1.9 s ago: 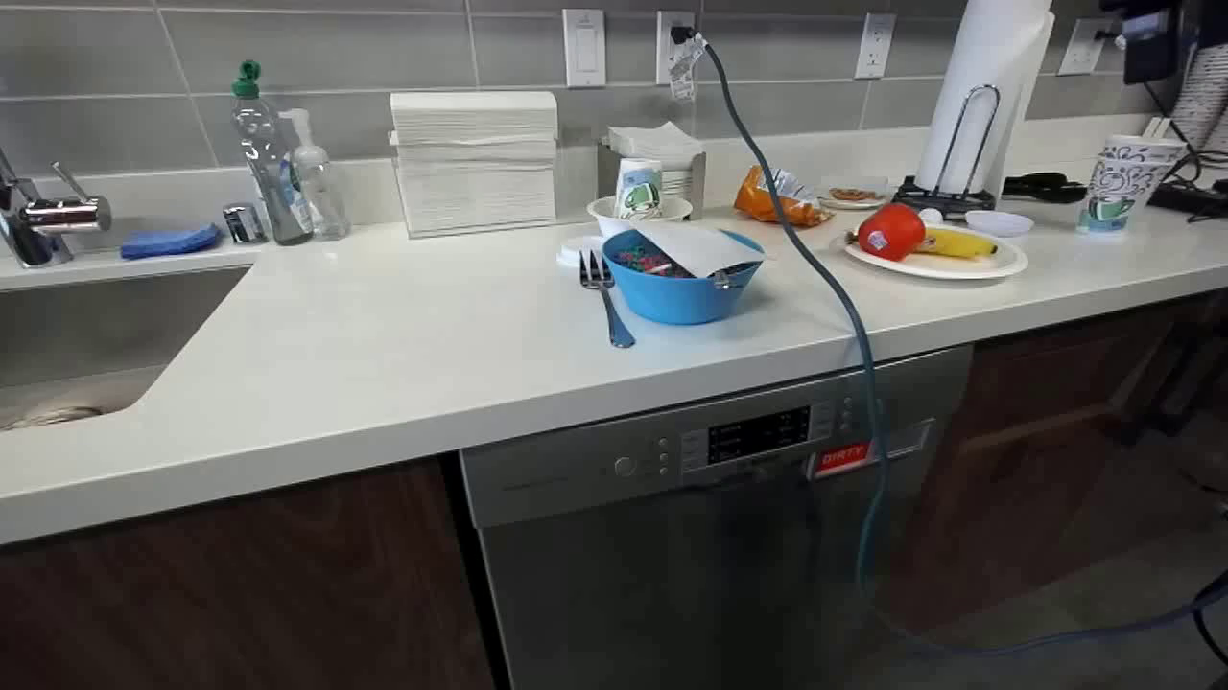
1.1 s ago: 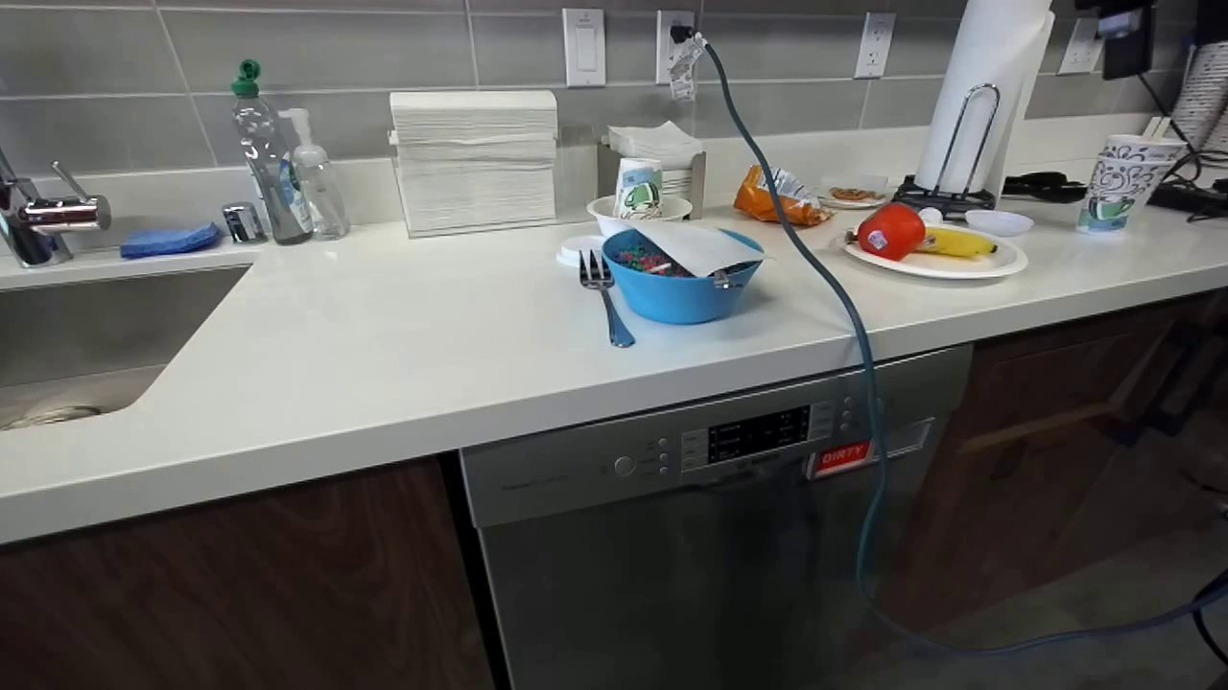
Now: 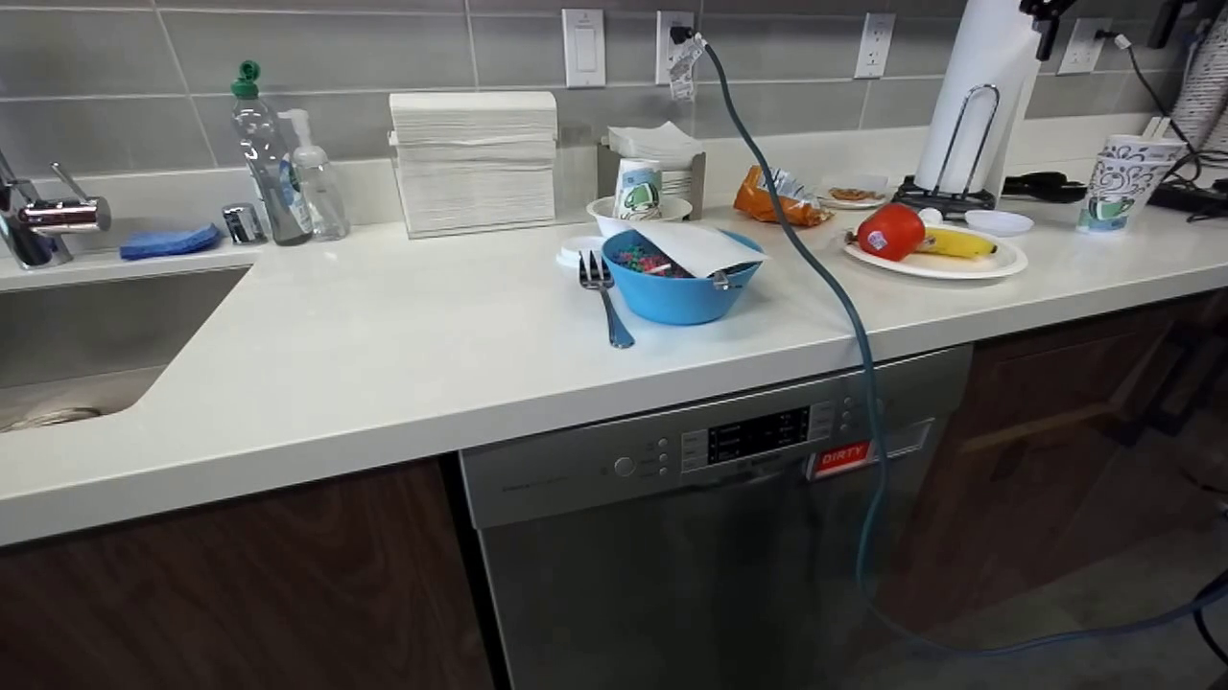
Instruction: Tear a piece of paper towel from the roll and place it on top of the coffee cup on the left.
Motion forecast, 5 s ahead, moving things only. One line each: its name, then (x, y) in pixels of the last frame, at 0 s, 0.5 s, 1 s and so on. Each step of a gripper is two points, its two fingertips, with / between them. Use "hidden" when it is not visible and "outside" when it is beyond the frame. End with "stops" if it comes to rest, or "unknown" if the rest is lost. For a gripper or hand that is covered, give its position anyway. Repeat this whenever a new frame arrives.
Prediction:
white paper towel roll: (984, 92) (984, 92) (984, 92) (984, 92) (984, 92) (984, 93) (983, 94) (991, 97) (1003, 99) (1014, 100) (1025, 102)
small piece of white paper towel: (1038, 40) (1038, 40) (1038, 40) (1038, 40) (1038, 40) (1033, 45) (1024, 53) (1015, 64) (1005, 79) (997, 90) (988, 103)
black wire paper towel holder: (956, 157) (956, 157) (956, 157) (956, 157) (956, 157) (956, 157) (956, 157) (960, 159) (969, 162) (978, 164) (985, 165)
gripper: (1151, 49)/(1047, 61) (1154, 47)/(1049, 58) (1142, 20)/(1047, 24) (1120, 16)/(1035, 22) (1094, 35)/(1031, 39) (1051, 48)/(1034, 48) (1026, 49)/(1025, 49) (1016, 60)/(1015, 60) (1006, 75)/(1006, 75) (995, 86)/(995, 86) (991, 94)/(990, 95)

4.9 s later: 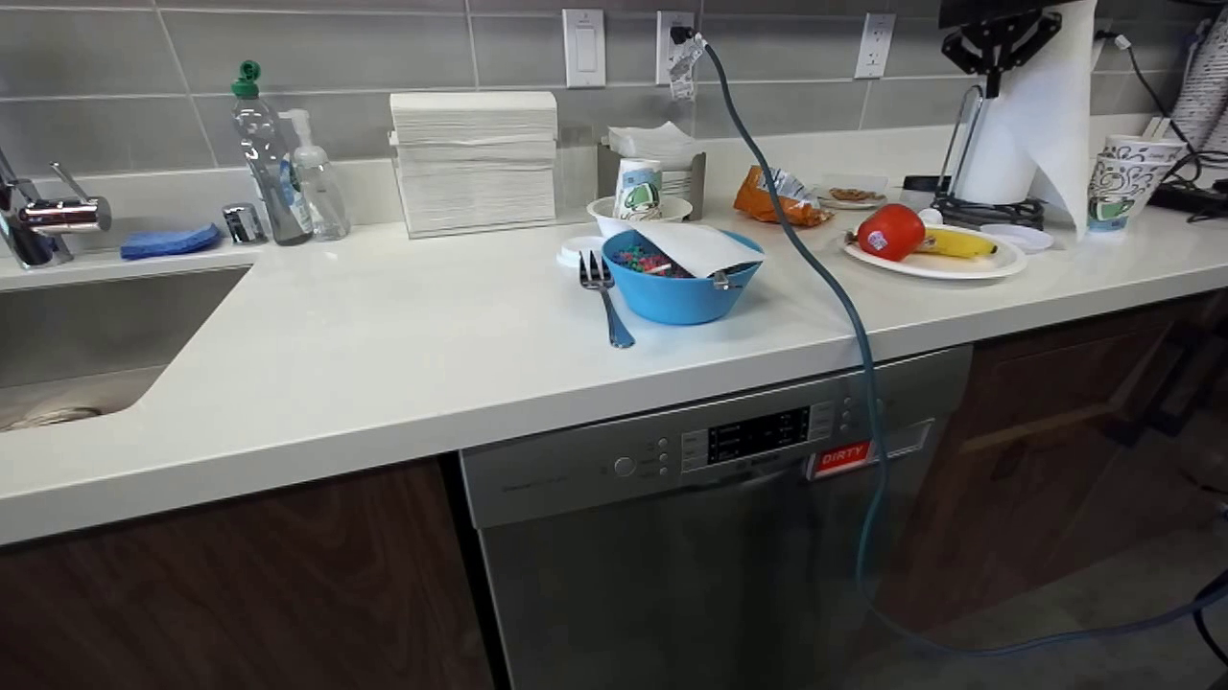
small piece of white paper towel: (990, 100) (981, 114) (972, 128) (963, 142) (981, 117) (1011, 78) (1017, 67) (991, 64) (911, 46) (799, 27) (715, 64)
gripper: (992, 93)/(991, 93) (984, 100)/(983, 100) (968, 129)/(967, 129) (963, 138)/(962, 138) (980, 118)/(980, 118) (1022, 66)/(1021, 66) (1023, 62)/(1022, 62) (1009, 61)/(1008, 61) (919, 31)/(918, 31) (794, 0)/(793, 0) (701, 48)/(700, 48)

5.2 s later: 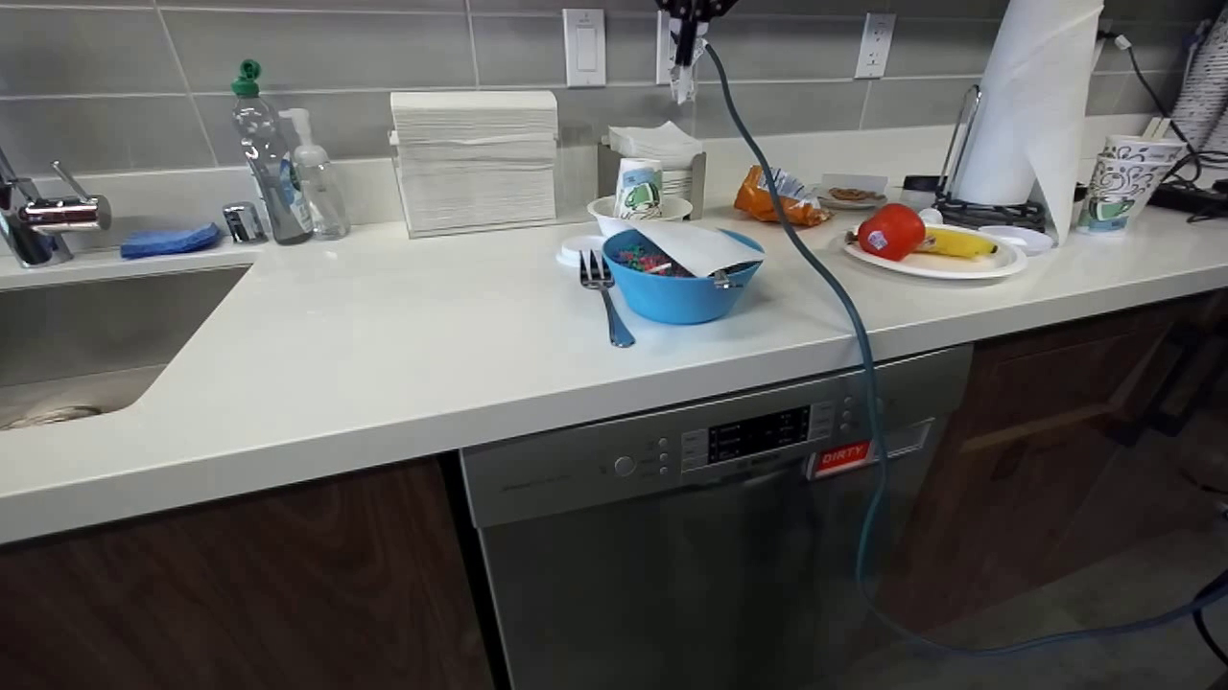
small piece of white paper towel: (681, 79) (662, 104) (643, 129) (628, 150) (632, 153) (635, 155) stops
gripper: (685, 68)/(684, 68) (663, 109)/(663, 108) (639, 135)/(638, 135) (630, 148)/(629, 148) (638, 150)/(613, 140) (656, 138)/(603, 118) (650, 134)/(596, 114) (642, 116)/(589, 92) (645, 139)/(597, 114) (652, 166)/(602, 146) (664, 167)/(612, 150)

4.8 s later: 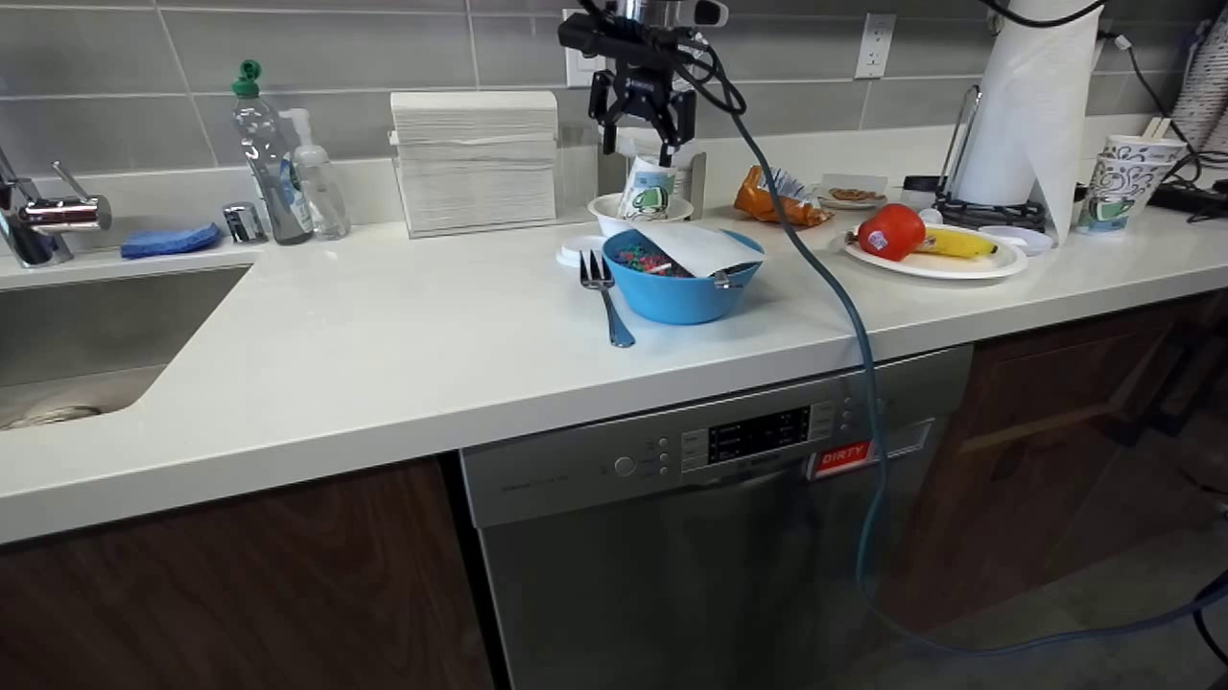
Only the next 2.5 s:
gripper: (663, 171)/(611, 155) (662, 151)/(611, 133) (663, 136)/(612, 117) (681, 106)/(621, 94) (716, 55)/(647, 52) (786, 36)/(716, 44)

